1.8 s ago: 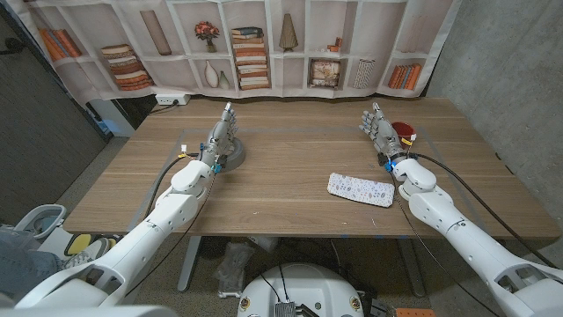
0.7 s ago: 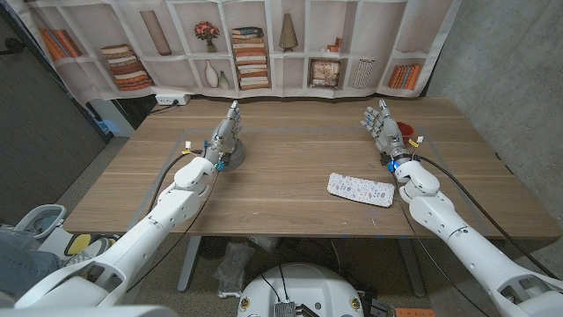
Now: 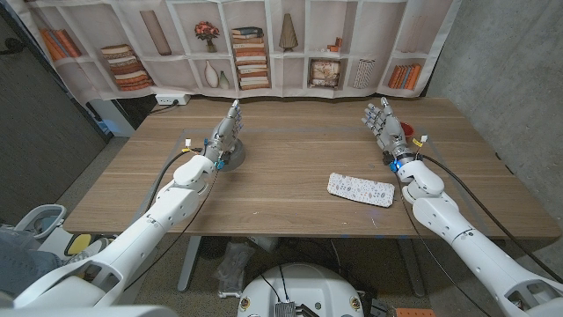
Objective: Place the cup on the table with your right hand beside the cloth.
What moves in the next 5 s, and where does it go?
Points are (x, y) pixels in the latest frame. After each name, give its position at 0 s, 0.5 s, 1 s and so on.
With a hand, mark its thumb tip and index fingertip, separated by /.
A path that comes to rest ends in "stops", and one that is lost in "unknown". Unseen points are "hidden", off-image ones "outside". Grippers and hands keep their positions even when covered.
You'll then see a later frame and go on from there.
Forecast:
right robot hand: (384, 98)/(370, 105) (387, 99)/(373, 105) (391, 98)/(379, 104) (396, 98)/(384, 103) (401, 99)/(391, 103) (408, 101)/(399, 105) (415, 103)/(406, 108) (420, 107)/(412, 110) (424, 108)/(418, 112) (428, 110)/(422, 114) (433, 111)/(427, 116)

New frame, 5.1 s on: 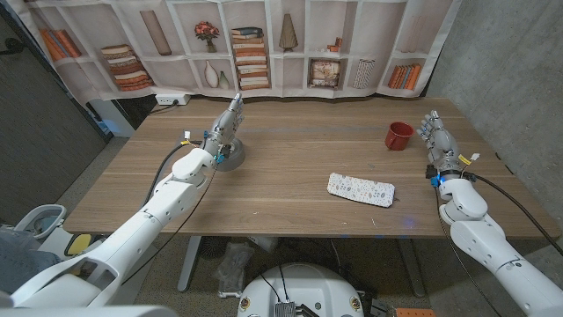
right robot hand: (434, 112)/(428, 116) (437, 114)/(431, 118) (437, 114)/(432, 119) (430, 116)/(432, 119) (422, 117)/(433, 118) (414, 119)/(434, 117) (408, 120)/(431, 116) (404, 122)/(430, 117) (401, 124)/(428, 118) (398, 126)/(426, 119) (395, 128)/(424, 120)

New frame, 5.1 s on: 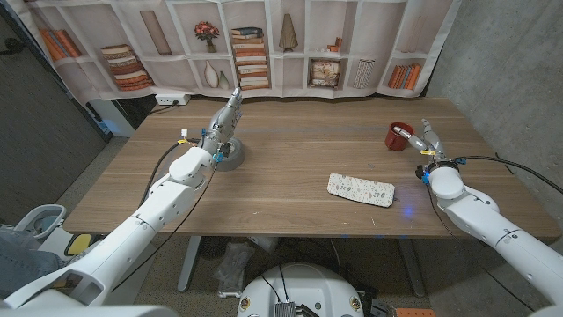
right robot hand: (394, 129)/(423, 120) (392, 131)/(421, 122) (390, 132)/(418, 124) (389, 134)/(418, 126) (388, 134)/(417, 127) (388, 135)/(416, 128) (388, 134)/(416, 130) (387, 133)/(415, 132) (387, 133)/(414, 131) stops

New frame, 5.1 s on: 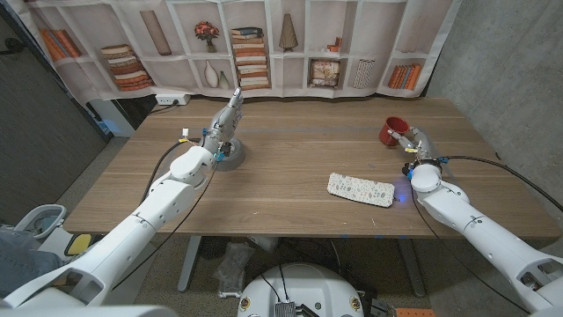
red cup: (393, 131) (395, 129) (397, 126) (394, 125) (393, 123) (394, 121) (395, 118) (393, 117) (388, 114) (383, 113) (377, 111)
right robot hand: (389, 130)/(411, 128) (391, 129)/(412, 126) (392, 127)/(413, 124) (391, 127)/(412, 123) (391, 125)/(411, 122) (391, 123)/(412, 119) (392, 121)/(413, 116) (391, 120)/(411, 114) (387, 118)/(406, 112) (382, 117)/(401, 111) (377, 116)/(396, 108)

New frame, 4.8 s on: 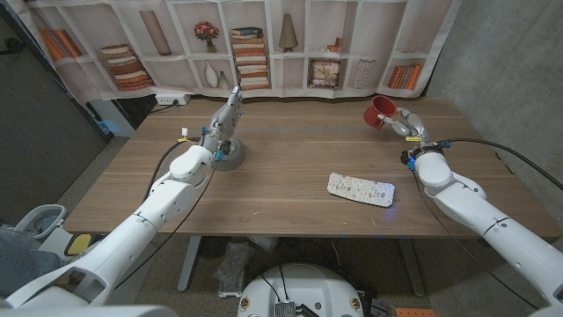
red cup: (379, 112) (374, 111) (369, 111) (363, 112) (358, 113) (354, 116) (350, 119) (348, 121) (347, 124) (346, 126) (346, 129)
right robot hand: (379, 116)/(398, 109) (374, 114)/(392, 107) (369, 115)/(386, 107) (364, 116)/(381, 107) (359, 118)/(376, 108) (355, 120)/(371, 110) (351, 123)/(367, 112) (348, 125)/(364, 114) (347, 127)/(362, 116) (346, 129)/(361, 118) (346, 132)/(361, 121)

